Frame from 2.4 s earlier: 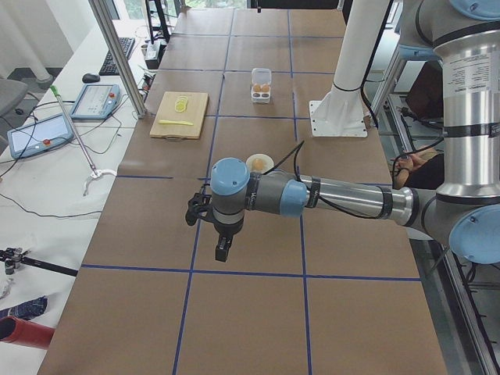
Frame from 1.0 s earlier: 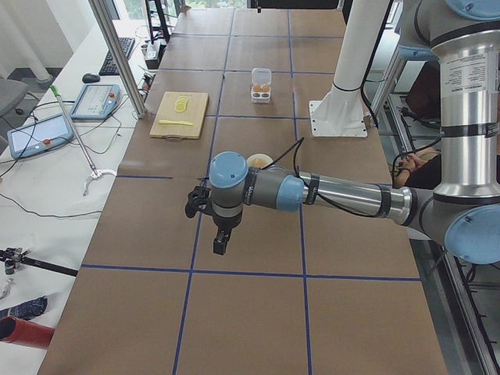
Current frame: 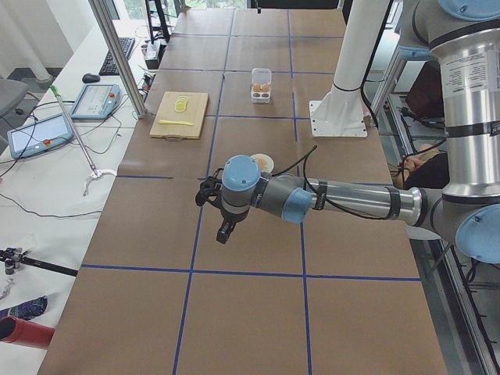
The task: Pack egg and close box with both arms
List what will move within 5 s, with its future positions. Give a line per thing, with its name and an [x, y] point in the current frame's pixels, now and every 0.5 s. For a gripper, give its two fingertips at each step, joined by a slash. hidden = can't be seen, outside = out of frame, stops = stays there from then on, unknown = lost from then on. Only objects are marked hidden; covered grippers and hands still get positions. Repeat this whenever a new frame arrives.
robot's left gripper: [224, 241]/[237, 217] [237, 211]/[250, 190] [251, 187]/[263, 169] [260, 169]/[272, 157] [268, 166]/[279, 157] [264, 164]/[274, 156] [255, 166]/[265, 159] [253, 166]/[264, 159] [252, 167]/[263, 160] [252, 168]/[262, 161] [253, 170]/[261, 165]

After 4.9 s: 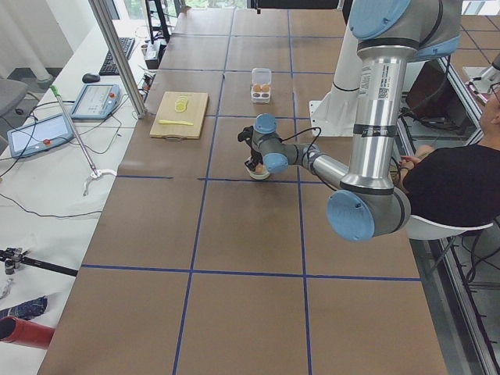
brown egg: [259, 167] [257, 147] [255, 128] [255, 107] [259, 90] [262, 90] [264, 91] [265, 93] [265, 95] hidden hidden
robot's left gripper: [253, 170]/[261, 165] [251, 165]/[259, 160] [243, 141]/[249, 135] [252, 115]/[254, 107] [260, 93]/[259, 86] [263, 91]/[262, 84] [264, 92]/[263, 84] [265, 93]/[263, 84] [265, 93]/[263, 83] [262, 95]/[261, 84] [253, 110]/[254, 99]
robot's right gripper: [259, 16]/[257, 12] [259, 16]/[257, 12] [259, 16]/[257, 12] [259, 16]/[257, 12] [259, 16]/[257, 12] [259, 16]/[257, 12] [260, 16]/[257, 12] [260, 16]/[257, 12] [260, 16]/[257, 12] [259, 18]/[257, 14] [255, 35]/[255, 32]

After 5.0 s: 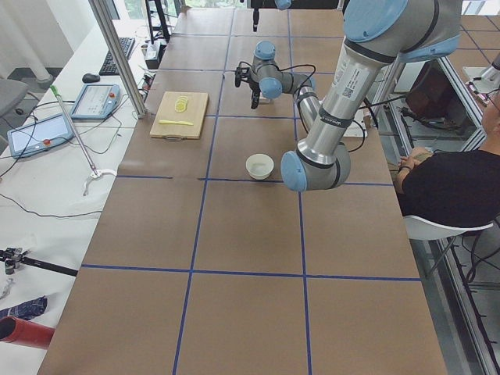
robot's left gripper: [252, 111]/[253, 100] [245, 124]/[247, 113] [235, 133]/[239, 122] [225, 152]/[231, 141] [225, 179]/[235, 166] [219, 216]/[232, 203] [212, 252]/[228, 229] [223, 261]/[234, 235] [232, 271]/[239, 243] [235, 278]/[241, 249] [235, 281]/[241, 251]
robot's right gripper: [255, 37]/[255, 34] [255, 69]/[257, 66] [259, 88]/[262, 84] [257, 67]/[261, 65] [247, 40]/[252, 38] [248, 21]/[250, 17] [254, 5]/[253, 0] [259, 5]/[258, 0] [264, 5]/[262, 1] stops

